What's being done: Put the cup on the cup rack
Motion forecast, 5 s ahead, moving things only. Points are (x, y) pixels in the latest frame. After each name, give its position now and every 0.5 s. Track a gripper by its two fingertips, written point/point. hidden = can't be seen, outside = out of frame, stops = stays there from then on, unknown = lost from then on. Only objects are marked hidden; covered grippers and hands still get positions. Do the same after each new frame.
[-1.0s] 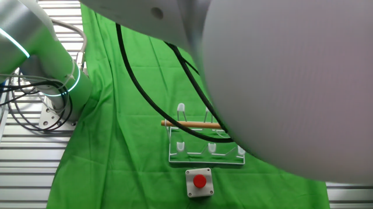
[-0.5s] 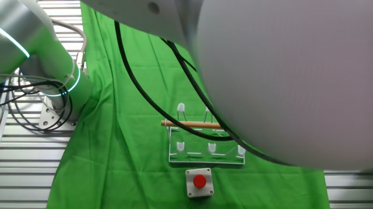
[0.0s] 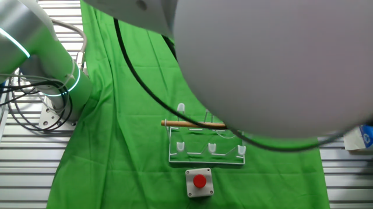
gripper: (253, 94)/(253, 94) (255, 91)/(255, 91) (254, 91)/(254, 91) (254, 91)/(254, 91) (253, 91)/(253, 91) (255, 91)/(255, 91) (271, 82)/(271, 82) (277, 68)/(277, 68) stops

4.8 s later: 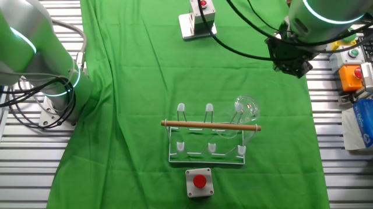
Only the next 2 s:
gripper: (276, 68)/(276, 68) (277, 68)/(277, 68) (289, 70)/(289, 70) (302, 83)/(302, 83) (306, 96)/(306, 96)

